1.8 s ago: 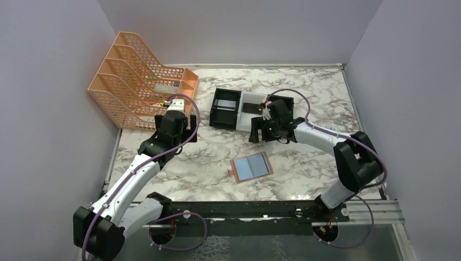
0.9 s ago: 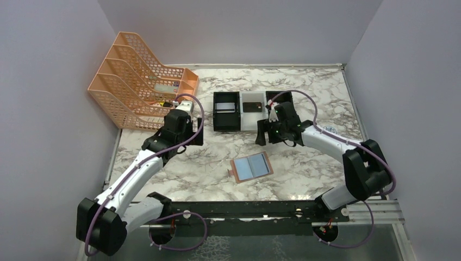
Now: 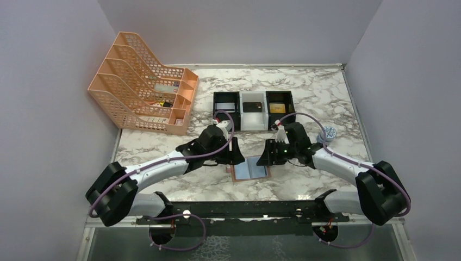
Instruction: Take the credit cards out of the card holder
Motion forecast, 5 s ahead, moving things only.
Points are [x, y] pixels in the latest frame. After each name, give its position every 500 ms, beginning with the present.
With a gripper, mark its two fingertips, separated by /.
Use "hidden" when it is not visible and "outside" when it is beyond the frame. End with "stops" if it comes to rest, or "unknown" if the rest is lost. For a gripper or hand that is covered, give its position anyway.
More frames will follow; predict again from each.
robot's left gripper: [234, 158]/[244, 159] [235, 165]/[240, 166] [233, 168]/[236, 168] [234, 168]/[236, 168] [234, 167]/[236, 168] [233, 166]/[235, 167] [230, 162]/[234, 162] [227, 156]/[235, 156] [231, 164]/[239, 165] [231, 167]/[237, 168] [232, 167]/[236, 168]
robot's right gripper: [257, 163]/[264, 163] [257, 167]/[264, 167] [257, 166]/[263, 167] [254, 166]/[260, 167] [250, 165]/[255, 167] [247, 166]/[251, 168] [244, 163]/[248, 165] [243, 153]/[247, 154] [254, 159]/[262, 160] [256, 165]/[264, 166] [254, 166]/[262, 167]

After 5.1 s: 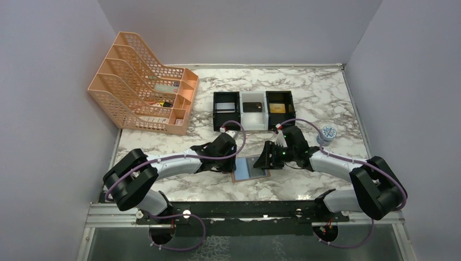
black credit card: [256, 167] [255, 167] [254, 166] [252, 165] [249, 164] [244, 167] [241, 169] stops
robot's right gripper: [254, 166]/[261, 167] [252, 165]/[259, 167] [252, 164]/[258, 166] [249, 162]/[254, 165] [247, 164]/[251, 166] [245, 167]/[249, 169] [244, 161]/[249, 163] [245, 165]/[251, 166] [243, 166]/[248, 168] stops

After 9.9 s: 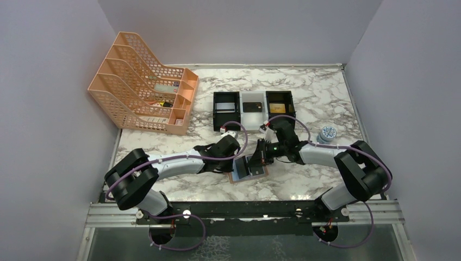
robot's left gripper: [230, 167]/[231, 167] [225, 163]/[236, 165] [228, 169]/[235, 170] [229, 168]/[233, 168] [229, 167]/[233, 168] [229, 165]/[238, 166] [236, 171]/[242, 171] stops

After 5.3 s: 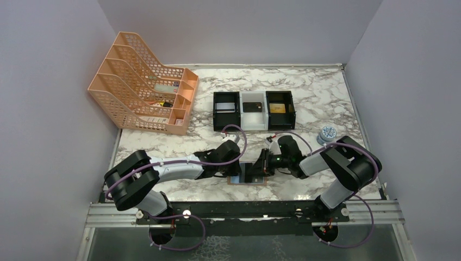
brown card holder with blue sleeves: [247, 174] [247, 174] [247, 174] [247, 173] [247, 173] [247, 173] [247, 173] [242, 171] [238, 168] stops
black credit card: [249, 172] [249, 172] [249, 172] [253, 166] [258, 160] [267, 152] [276, 142] [274, 138] [269, 135] [266, 126] [265, 113]
robot's left gripper: [239, 171]/[241, 171] [239, 171]/[241, 171] [238, 171]/[241, 171] [238, 171]/[240, 171] [234, 170]/[240, 171] [244, 173]/[250, 174] [243, 172]/[247, 172] [236, 167]/[240, 167] [216, 155]/[234, 156] [190, 131]/[211, 130] [178, 130]/[201, 130]
robot's right gripper: [247, 173]/[248, 174] [246, 172]/[248, 173] [247, 172]/[247, 173] [250, 170]/[251, 170] [254, 163]/[254, 163] [268, 152]/[269, 152] [279, 142]/[280, 142] [275, 142]/[276, 142] [270, 136]/[271, 135] [266, 127]/[268, 126] [267, 115]/[268, 114]

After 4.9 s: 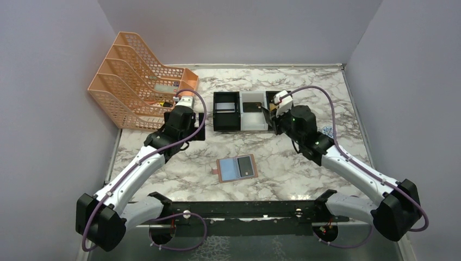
black credit card: [267, 115] hidden hidden hidden hidden hidden hidden hidden hidden [251, 107] [251, 107]
robot's right gripper: [268, 117]/[269, 117] [259, 103]/[260, 102] [256, 104]/[257, 103] [252, 103]/[253, 102] [251, 105]/[252, 104] [253, 104]/[254, 103] [251, 106]/[253, 103] [251, 108]/[254, 101] [251, 112]/[254, 103] [244, 107]/[251, 100] [244, 114]/[247, 113]

